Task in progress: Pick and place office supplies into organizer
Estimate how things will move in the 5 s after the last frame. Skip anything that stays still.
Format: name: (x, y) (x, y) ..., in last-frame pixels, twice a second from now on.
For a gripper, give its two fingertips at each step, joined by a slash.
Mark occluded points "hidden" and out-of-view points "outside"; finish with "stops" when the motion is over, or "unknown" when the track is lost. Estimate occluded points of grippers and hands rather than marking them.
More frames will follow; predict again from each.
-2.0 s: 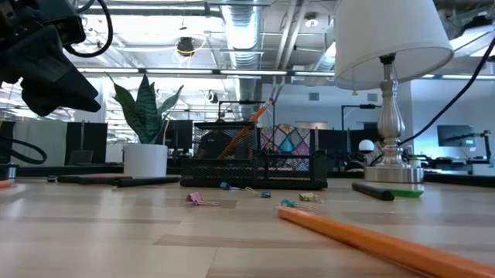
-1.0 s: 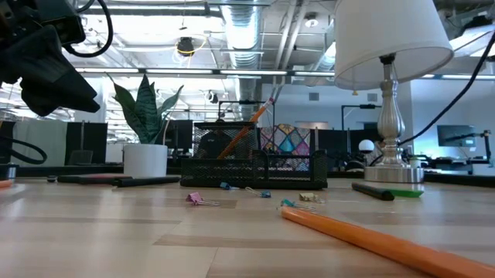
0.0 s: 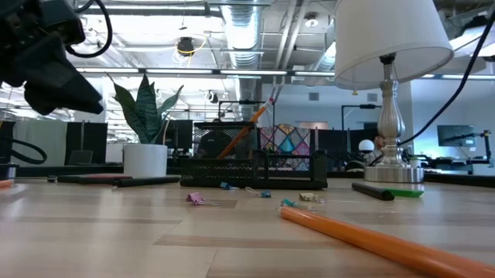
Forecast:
orange pencil: (395, 246) (388, 246) (380, 246) (373, 246) hidden hidden hidden (244, 33) (246, 46) (243, 71) (239, 74)
robot's right gripper: outside outside outside outside outside outside outside (284, 8)/(284, 8) (280, 2)/(280, 2) (270, 30)/(270, 30) (266, 37)/(266, 37)

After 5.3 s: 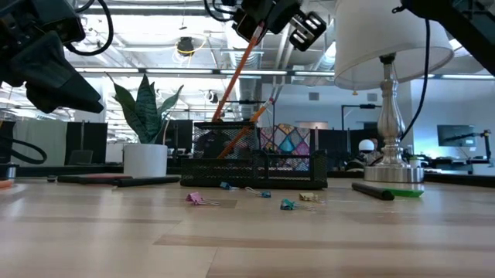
orange pencil: (236, 76) (242, 80) (247, 85) (249, 97) (250, 110) (251, 120) stops
robot's left gripper: (102, 110)/(99, 101) (102, 110)/(98, 101) (103, 109)/(99, 100) (103, 109)/(100, 100) (104, 108)/(101, 99) (104, 108)/(101, 99) (105, 103)/(103, 93) (111, 92)/(109, 79) stops
robot's right gripper: (264, 24)/(264, 24) (267, 41)/(267, 41) (274, 34)/(275, 34) (265, 33)/(276, 42) (266, 35)/(276, 45) (303, 10)/(304, 11) (309, 11)/(309, 11) (292, 114)/(292, 114) (283, 130)/(283, 130) (267, 106)/(267, 106) (248, 73)/(248, 73)

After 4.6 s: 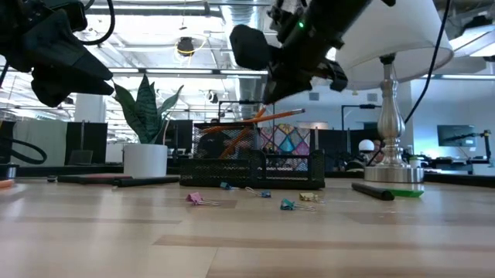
orange pencil: (253, 120) (253, 120) (253, 120) (252, 120) (251, 120) (251, 120) (250, 120) (250, 120) (251, 117) (246, 77) (253, 68)
robot's left gripper: (113, 91)/(111, 78) (112, 92)/(110, 79) (111, 93)/(105, 82) (205, 9)/(201, 2) (283, 59)/(280, 57) (288, 100)/(283, 105) (297, 113)/(294, 119) (297, 114)/(296, 118) (300, 113)/(300, 113) (304, 53)/(305, 53) (309, 31)/(309, 30)
robot's right gripper: (264, 101)/(264, 101) (240, 70)/(240, 70) (260, 34)/(260, 34) outside outside outside outside outside outside outside outside

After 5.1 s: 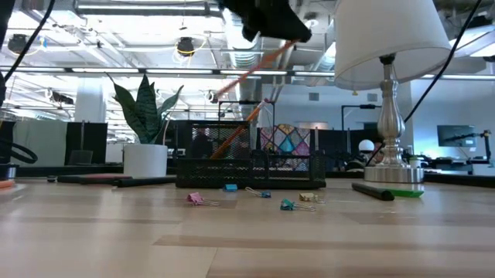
orange pencil: (254, 69) (254, 96) (239, 119) (233, 131) stops
robot's left gripper: (309, 38)/(310, 37) (296, 63)/(297, 62) (277, 89)/(278, 89) (269, 100)/(272, 99) (266, 68)/(272, 62) (171, 52)/(173, 42) (35, 92)/(30, 69) outside outside outside outside
robot's right gripper: outside outside outside outside outside (375, 46)/(375, 46) (361, 53)/(361, 53) (331, 73)/(331, 73) stops

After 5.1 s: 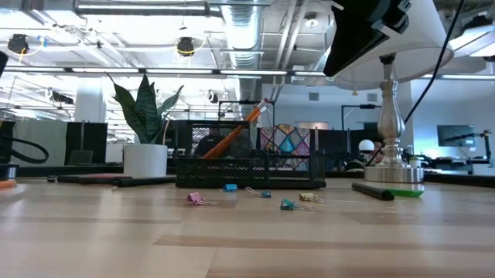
orange pencil: (3, 184) (6, 184) (9, 184) (9, 184) (19, 185) (43, 176) (97, 114) (166, 22) (176, 63) (186, 85) (193, 76)
robot's left gripper: outside outside outside outside outside outside outside outside (138, 52)/(138, 52) (141, 45)/(141, 45) (159, 28)/(159, 28)
robot's right gripper: (327, 74)/(327, 74) (327, 74)/(327, 74) (327, 74)/(327, 74) (327, 74)/(327, 74) (327, 74)/(327, 74) (327, 74)/(327, 74) (326, 74)/(326, 74) (333, 71)/(333, 71) (349, 60)/(349, 60) stops

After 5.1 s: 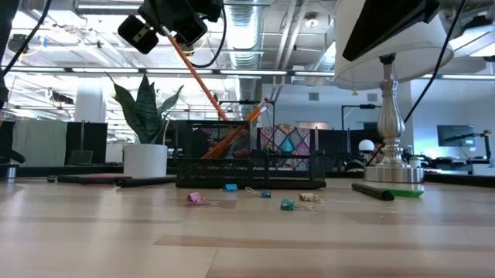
orange pencil: (233, 131) (233, 131) (233, 131) (233, 131) (233, 131) (233, 131) (233, 131) (233, 131) (234, 131) (239, 130) (243, 129)
orange pencil: (195, 74) (197, 98) (193, 112) (190, 120) (190, 120) (190, 120) (190, 120) (190, 120) (191, 120) (193, 117) (196, 115)
black mesh desk organizer: (250, 159) (250, 159) (250, 159) (250, 159) (250, 159) (250, 159) (250, 159) (250, 159) (252, 159) (257, 159) (262, 159)
robot's left gripper: (161, 26)/(161, 26) (169, 50)/(172, 48) (177, 65)/(185, 58) (186, 37)/(188, 31) outside (111, 83)/(114, 79) (121, 154)/(124, 151) (136, 185)/(141, 186) (136, 185)/(140, 188) (138, 193)/(139, 193) (127, 194)/(128, 194)
robot's right gripper: (347, 58)/(347, 58) (351, 55)/(351, 55) (357, 51)/(357, 51) (356, 51)/(356, 51) (345, 55)/(345, 55) (339, 53)/(339, 53) (339, 54)/(339, 54) (335, 53)/(335, 53) (333, 52)/(333, 52) (336, 51)/(336, 51) (340, 48)/(340, 48)

